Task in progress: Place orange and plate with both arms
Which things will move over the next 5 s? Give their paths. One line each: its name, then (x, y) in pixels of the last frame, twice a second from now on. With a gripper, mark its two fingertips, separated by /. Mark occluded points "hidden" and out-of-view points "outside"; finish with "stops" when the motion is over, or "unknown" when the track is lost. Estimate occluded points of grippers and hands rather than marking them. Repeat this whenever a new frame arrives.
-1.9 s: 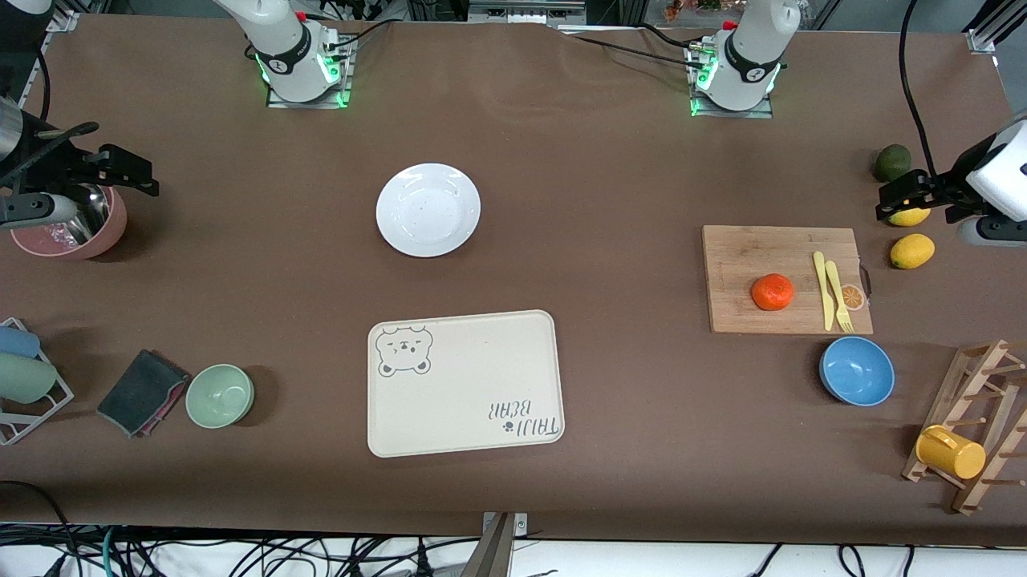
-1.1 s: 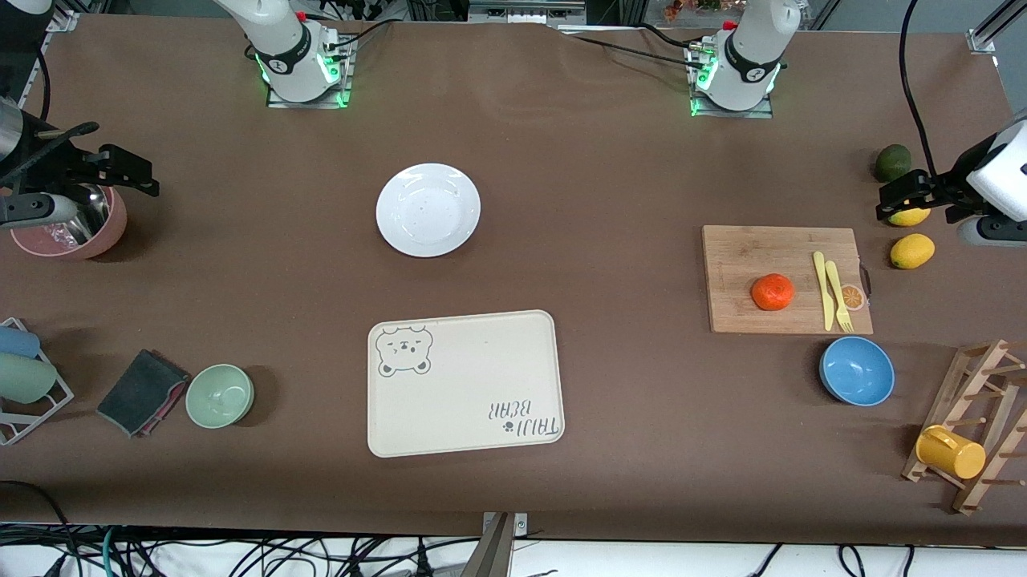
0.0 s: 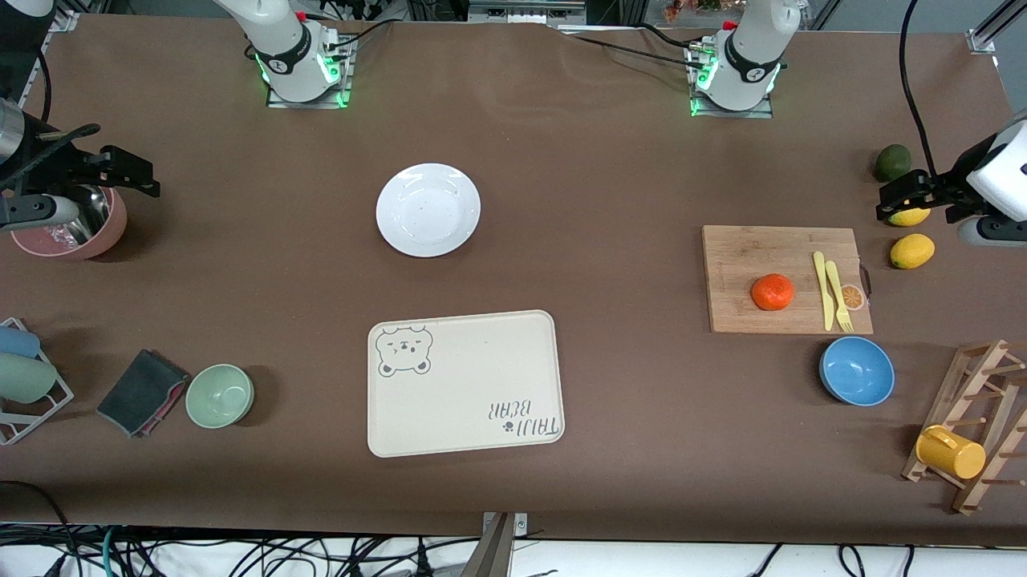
orange: (773, 292) (773, 292) (773, 292) (773, 292) (773, 292) (773, 292) (773, 292) (771, 292) (767, 294) (767, 300) (695, 298)
robot's left gripper: (881, 213)/(945, 216) (881, 213)/(945, 216) (881, 214)/(945, 216) (861, 226)/(922, 229) (802, 270)/(852, 272) (775, 288)/(820, 288) (755, 283)/(797, 282) (742, 286)/(783, 286) (743, 287)/(776, 288) (747, 295)/(777, 296) (705, 297)/(735, 296)

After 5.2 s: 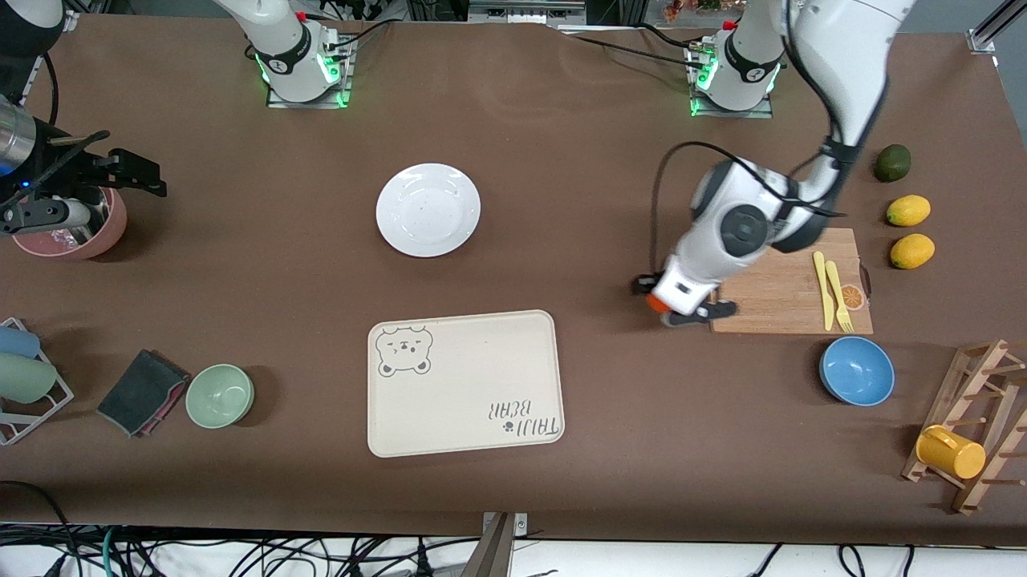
orange: (663, 297) (520, 242) hidden hidden (436, 215) stops
robot's left gripper: (643, 291)/(673, 286) (496, 243)/(525, 235) (421, 194)/(449, 187) (422, 213)/(451, 203) (411, 215)/(448, 203) (473, 249)/(511, 227) (604, 319)/(644, 292) (741, 330)/(784, 312) (834, 312)/(878, 302) (854, 299)/(901, 291) (861, 291)/(914, 284)
robot's right gripper: (100, 198)/(161, 191) (100, 198)/(161, 191) (100, 198)/(161, 190) (101, 198)/(161, 190) (118, 199)/(175, 191) (183, 210)/(229, 199) (248, 231)/(280, 213) (289, 233)/(301, 214) (317, 234)/(320, 215) (341, 239)/(346, 221) (362, 241)/(369, 225)

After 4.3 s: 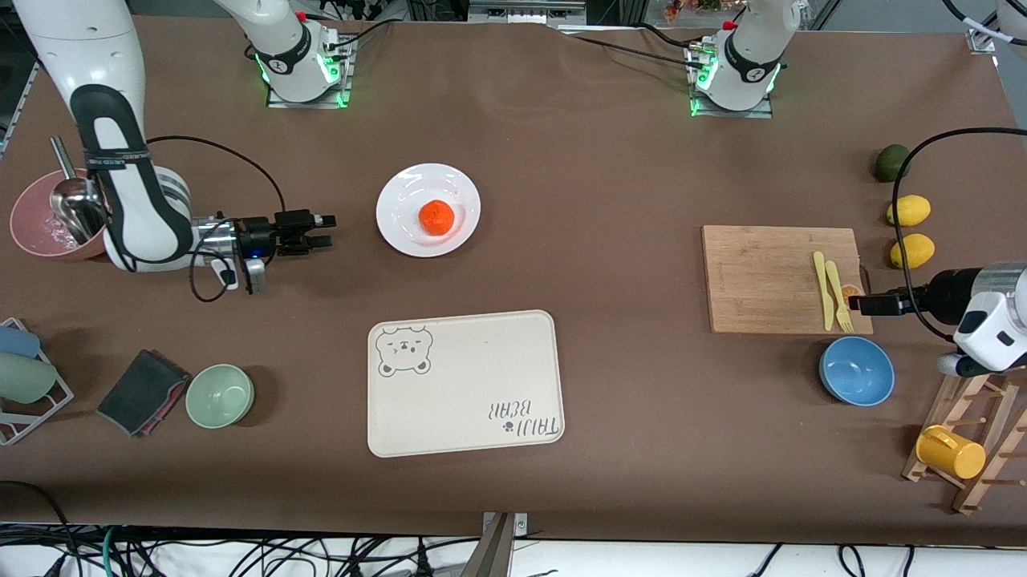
orange: (436, 218) (436, 218) (436, 218) (436, 218) (436, 218) (436, 218) (436, 218) (438, 218) (443, 223) (446, 230) (450, 258)
white plate: (428, 210) (428, 210) (428, 210) (428, 210) (428, 210) (428, 210) (428, 210) (429, 210) (431, 210) (433, 215) (439, 241)
robot's left gripper: (852, 301)/(898, 293) (860, 296)/(910, 288) (846, 264)/(902, 260) (866, 229)/(928, 232) stops
robot's right gripper: (331, 239)/(334, 221) (352, 243)/(358, 226) (365, 239)/(372, 227) (380, 236)/(387, 226) (383, 236)/(389, 227) (389, 235)/(395, 226) (395, 233)/(398, 227) (399, 233)/(401, 230) (400, 232)/(401, 231) (401, 235)/(401, 234) (404, 259)/(405, 258)

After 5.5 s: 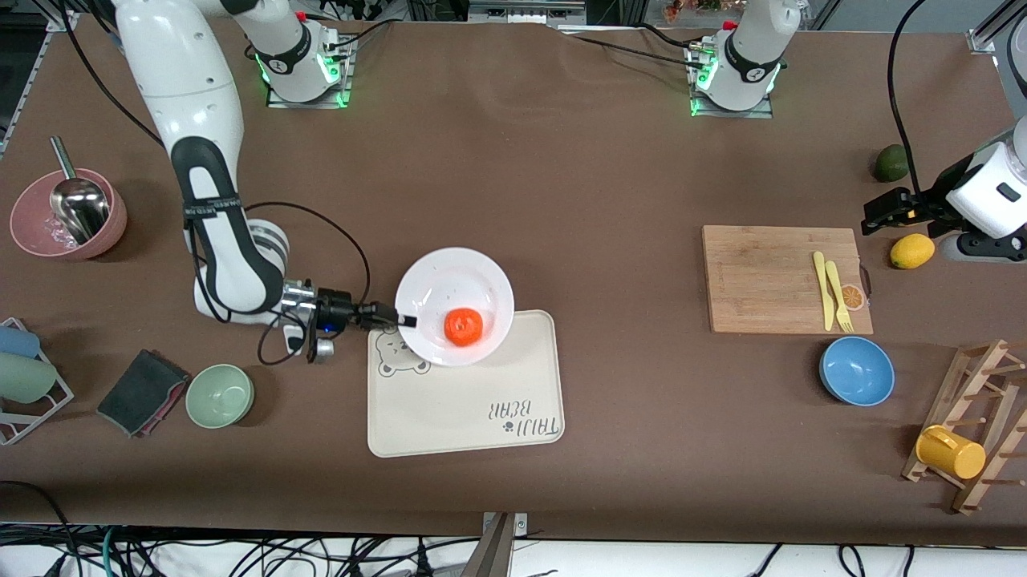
orange: (464, 327) (469, 365) (472, 381) (472, 380) (472, 378) (461, 378) stops
white plate: (454, 306) (462, 344) (465, 361) (464, 359) (464, 359) (453, 359) stops
robot's right gripper: (415, 323)/(416, 323) (424, 368)/(425, 368) (425, 372)/(426, 372) (425, 372)/(425, 371) (415, 376)/(423, 371) (376, 372)/(394, 358) (350, 354)/(375, 341) (266, 337)/(306, 323) (153, 278)/(208, 268) (109, 208)/(168, 199) (102, 206)/(163, 198)

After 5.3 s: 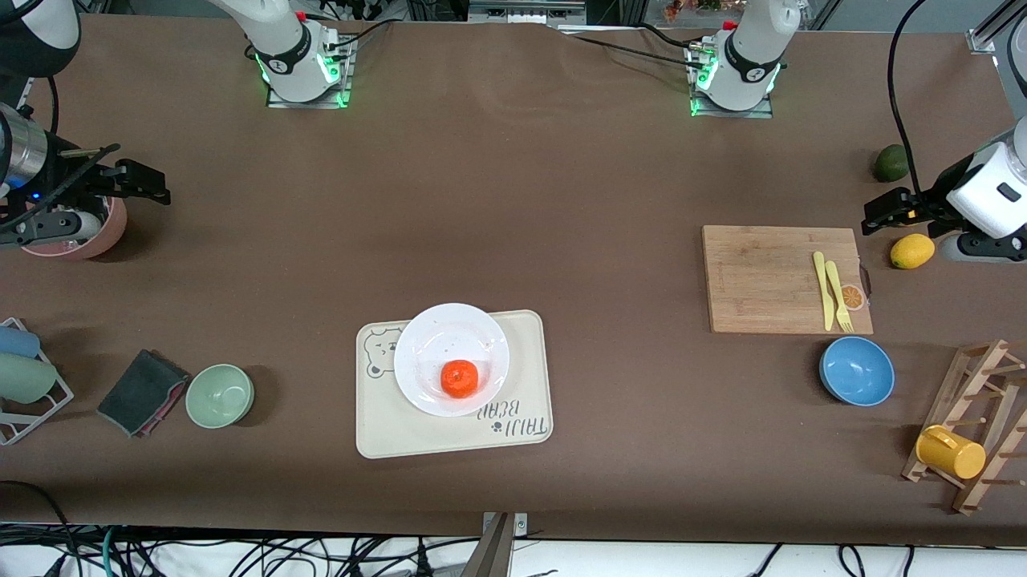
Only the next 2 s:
robot's right gripper: (104, 206)/(165, 198) (104, 208)/(165, 200) (86, 204)/(149, 198) (70, 199)/(135, 194) (82, 199)/(148, 192)

